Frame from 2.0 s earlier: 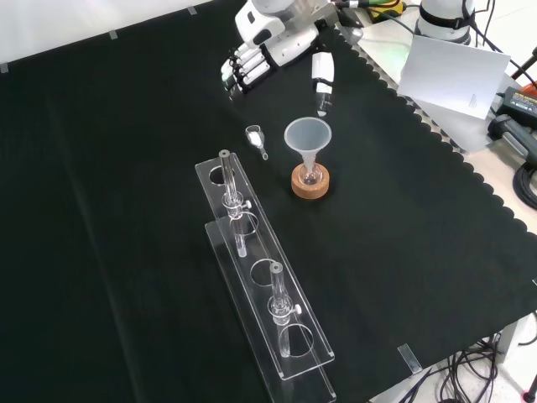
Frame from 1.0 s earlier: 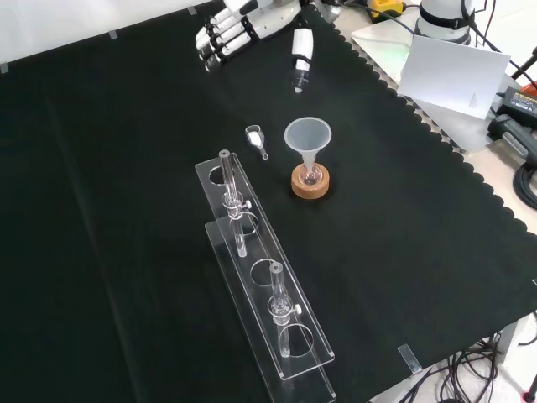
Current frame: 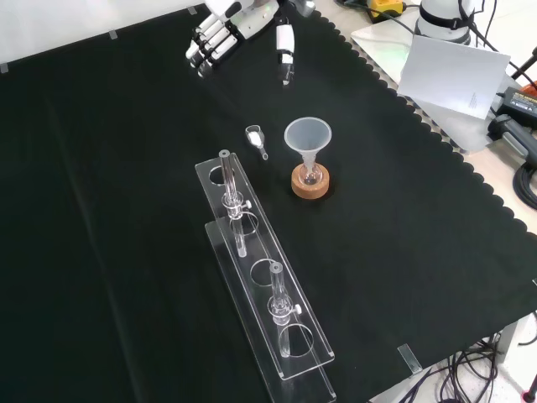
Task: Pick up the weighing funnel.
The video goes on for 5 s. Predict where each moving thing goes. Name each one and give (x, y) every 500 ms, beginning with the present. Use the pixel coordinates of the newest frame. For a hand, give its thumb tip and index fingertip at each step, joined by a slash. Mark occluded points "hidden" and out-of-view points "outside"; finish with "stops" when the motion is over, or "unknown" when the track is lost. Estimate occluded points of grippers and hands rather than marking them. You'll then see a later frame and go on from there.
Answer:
white five-fingered robot hand: (285, 85)/(201, 76) (279, 91)/(199, 80) (273, 97)/(198, 83) (270, 104)/(199, 89) (279, 110)/(211, 103) (279, 112)/(217, 109) (282, 116)/(223, 117) (284, 123)/(228, 126) (285, 128)/(232, 134) (285, 131)/(234, 137) (285, 133)/(235, 139)

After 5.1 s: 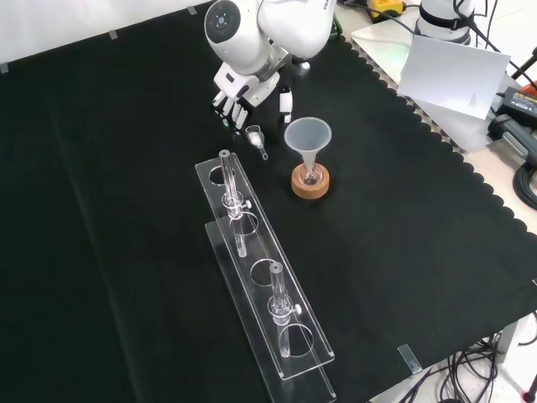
white five-fingered robot hand: (284, 133)/(235, 139) (283, 137)/(235, 143) (278, 140)/(231, 144) (272, 140)/(227, 144) stops

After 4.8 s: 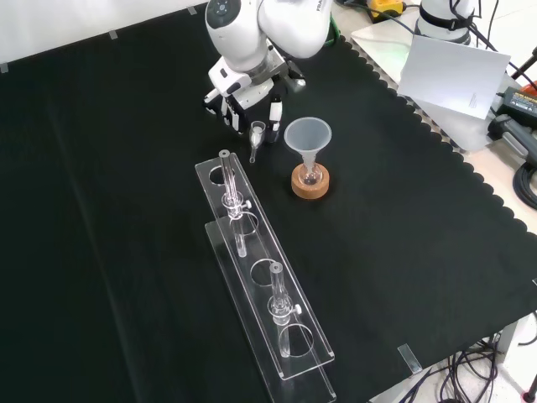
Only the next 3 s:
small glass weighing funnel with white powder: (256, 139) (257, 137) (254, 134) (251, 131) (248, 127) (245, 123) (242, 119)
white five-fingered robot hand: (271, 142)/(243, 136) (272, 139)/(243, 133) (270, 137)/(241, 130) (267, 133)/(238, 126) (264, 129)/(235, 122) (261, 126)/(231, 117) (258, 123)/(227, 113)

